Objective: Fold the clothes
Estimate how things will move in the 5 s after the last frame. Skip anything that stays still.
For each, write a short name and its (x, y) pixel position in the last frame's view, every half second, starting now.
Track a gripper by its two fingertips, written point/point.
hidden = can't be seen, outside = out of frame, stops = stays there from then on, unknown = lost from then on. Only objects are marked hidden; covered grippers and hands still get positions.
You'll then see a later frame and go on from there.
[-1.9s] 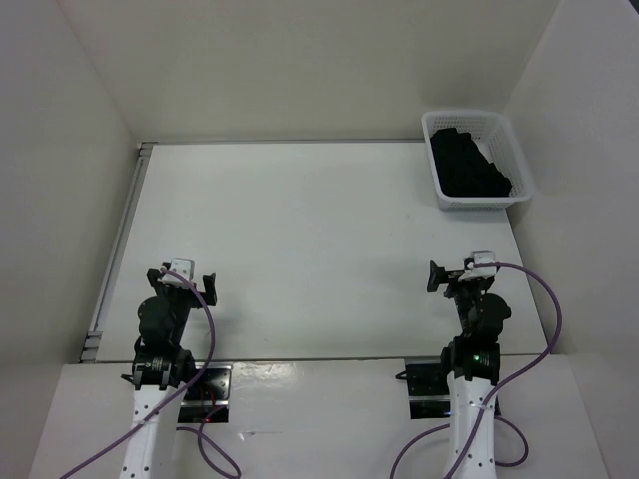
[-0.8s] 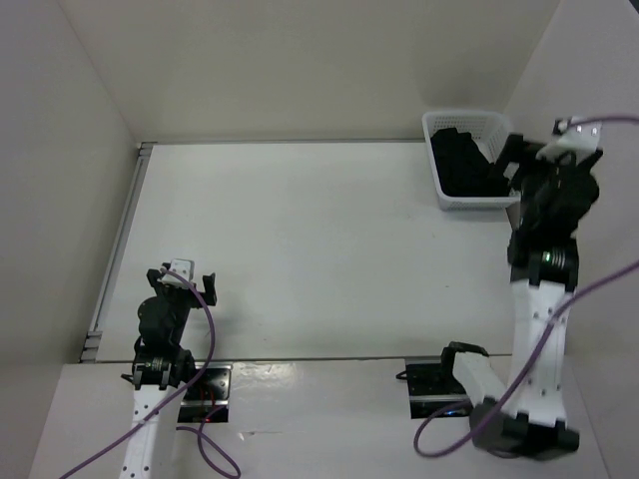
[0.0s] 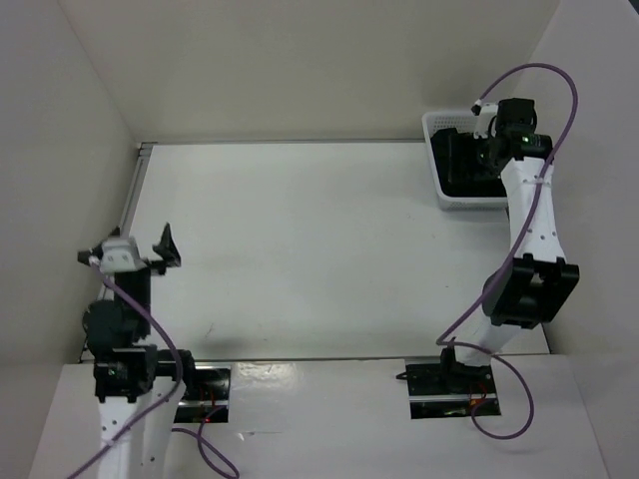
black tank top: (466, 168) (466, 168) (466, 168) (466, 168) (465, 163) (375, 178) (295, 208) (266, 242) (262, 247) (262, 247) (277, 238)
robot's left gripper: (123, 225)/(167, 222) (126, 151)/(168, 152) (136, 197)/(172, 197) (149, 220)/(184, 219) (148, 223)/(183, 222) (153, 222)/(187, 220) (156, 236)/(190, 236) (151, 235)/(186, 235) (144, 241)/(177, 239) stops
robot's right gripper: (450, 178)/(484, 175) (440, 178)/(468, 175) (456, 150)/(471, 150) (438, 162)/(451, 162) (443, 156)/(443, 156) (377, 77)/(379, 75) (359, 175)/(383, 162) (306, 217)/(324, 201) (293, 195)/(311, 182) (293, 204)/(307, 193) (320, 178)/(320, 178)

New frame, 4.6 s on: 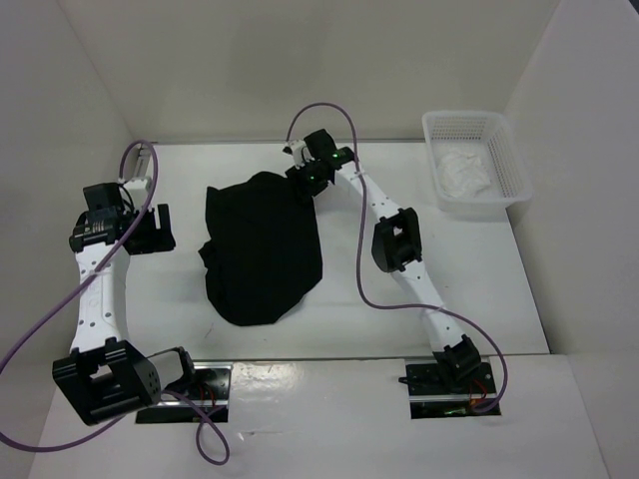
black tank top: (262, 247) (280, 236) (299, 224) (310, 217) (310, 217) (310, 217) (310, 217) (310, 216) (310, 215) (309, 210) (308, 209)
robot's left gripper: (146, 245)/(174, 242) (148, 244)/(176, 242) (150, 242)/(177, 240) (151, 238)/(179, 238) (202, 239)/(224, 243) (201, 236)/(220, 240) (204, 252)/(214, 254) (208, 258)/(210, 259) (209, 241)/(209, 241) (203, 211)/(203, 211) (199, 220)/(199, 220)
robot's right gripper: (296, 203)/(305, 196) (328, 160)/(328, 160) (280, 96)/(280, 96) (240, 237)/(248, 212) (320, 222)/(336, 204) (325, 208)/(343, 191) (326, 207)/(343, 190) (325, 208)/(342, 191) (343, 219)/(361, 204) (350, 212)/(369, 200) (350, 186)/(369, 178)

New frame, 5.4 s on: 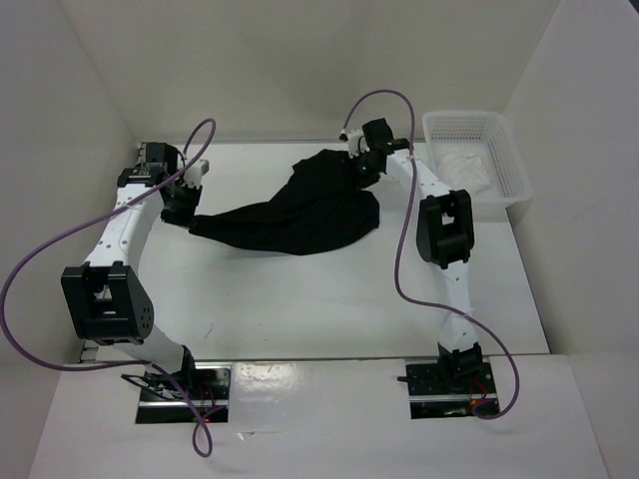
black tank top: (308, 210) (308, 212) (308, 213) (309, 215) (310, 217) (309, 216) (308, 216) (307, 216) (307, 216) (301, 209) (286, 191)
robot's left gripper: (194, 227)/(194, 227) (194, 226)/(194, 226) (194, 227)/(194, 227) (194, 228)/(194, 228) (190, 232)/(190, 232) (185, 236)/(185, 236) (181, 235)/(181, 235) (179, 237)/(179, 237) (179, 238)/(179, 238) (173, 218)/(173, 218) (152, 147)/(152, 147)
robot's right gripper: (345, 193)/(355, 189) (352, 191)/(352, 191) (336, 253)/(341, 243) (344, 212)/(357, 199) (361, 194)/(376, 186) (359, 163)/(375, 156) (365, 171)/(381, 165) (364, 175)/(379, 169) (360, 178)/(366, 175) (358, 163)/(358, 163) (413, 64)/(413, 64)

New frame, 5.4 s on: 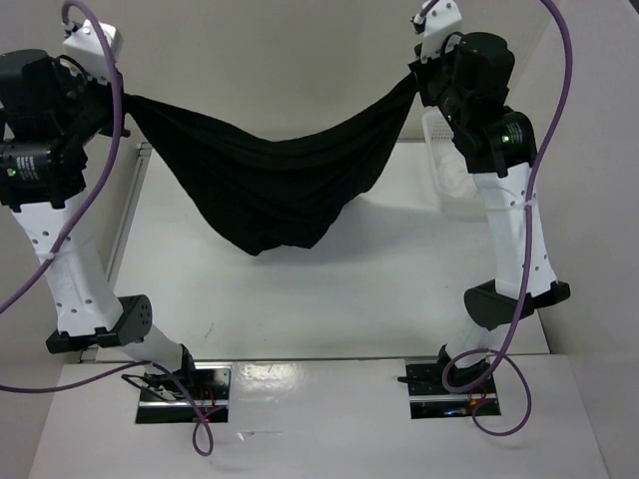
black tank top: (276, 178) (286, 169) (297, 161) (297, 154) (297, 147) (297, 183) (293, 226) (294, 215) (298, 178) (300, 184) (302, 191)
robot's left gripper: (128, 99)/(128, 99) (85, 71)/(85, 71) (54, 59)/(54, 59) (74, 37)/(74, 37) (22, 52)/(22, 52) outside outside (144, 86)/(144, 86) (167, 92)/(167, 92) (190, 139)/(190, 139) (182, 175)/(182, 175)
robot's right gripper: (426, 65)/(426, 65) outside outside outside outside outside outside (412, 21)/(412, 21) (399, 55)/(399, 55) (397, 101)/(397, 101) (428, 127)/(428, 127)

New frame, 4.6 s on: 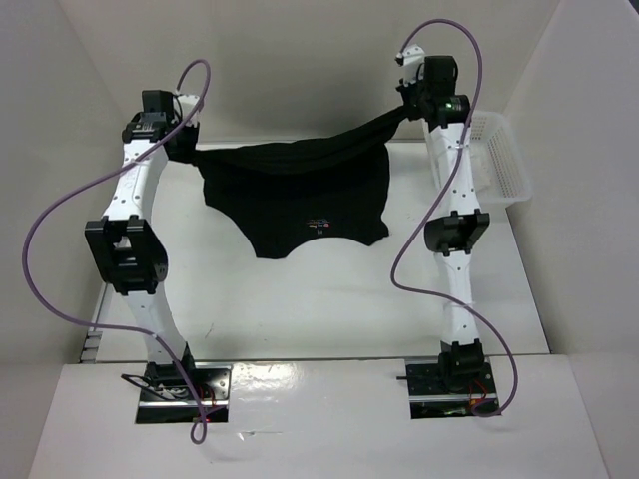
black tank top: (301, 188) (302, 193) (303, 192) (306, 196) (306, 211) (297, 221) (293, 227) stops
robot's left gripper: (193, 157)/(193, 157) (183, 184)/(183, 184) (184, 211)/(184, 211) (184, 221)/(184, 221) (178, 239)/(178, 239) (153, 261)/(166, 269) (164, 231)/(169, 233) (191, 206)/(197, 207) (196, 217)/(201, 218) (198, 222)/(201, 222) (200, 222)/(200, 222)
robot's right gripper: (409, 107)/(409, 107) (429, 131)/(429, 131) (421, 162)/(421, 162) (430, 190)/(430, 190) (427, 232)/(427, 231) (424, 253)/(432, 240) (391, 205)/(402, 195) (365, 183)/(377, 175) (358, 180)/(369, 173) (363, 181)/(369, 178) (368, 183)/(371, 182)

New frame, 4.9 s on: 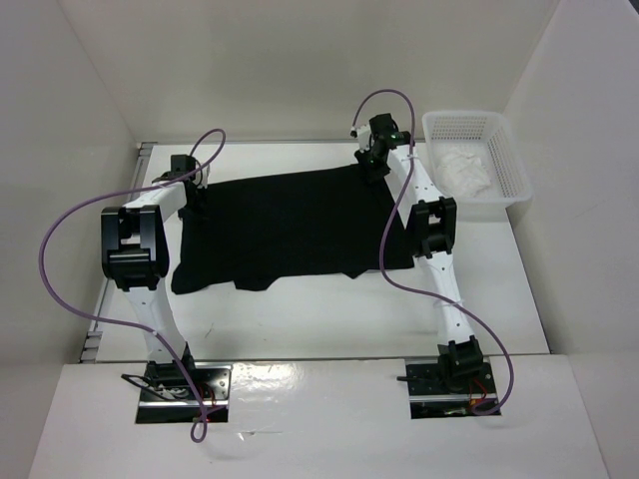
black tank top: (293, 227) (293, 227) (293, 226) (296, 224) (296, 225) (295, 227) (295, 228) (293, 239) (293, 253) (294, 262) (295, 263)
robot's left gripper: (200, 222)/(200, 222) (200, 222)/(200, 222) (200, 222)/(200, 222) (200, 222)/(200, 222) (199, 224)/(199, 224) (197, 233)/(197, 233) (196, 236)/(196, 236) (194, 243)/(194, 243) (195, 247)/(195, 247) (194, 260)/(194, 260) (193, 253)/(193, 253)
robot's right gripper: (367, 183)/(371, 181) (373, 182)/(373, 182) (378, 177)/(378, 177) (400, 163)/(405, 161) (387, 166)/(398, 162) (377, 178)/(387, 173) (381, 180)/(382, 179) (385, 194)/(385, 194) (399, 213)/(399, 213) (403, 235)/(403, 235) (391, 194)/(407, 187)

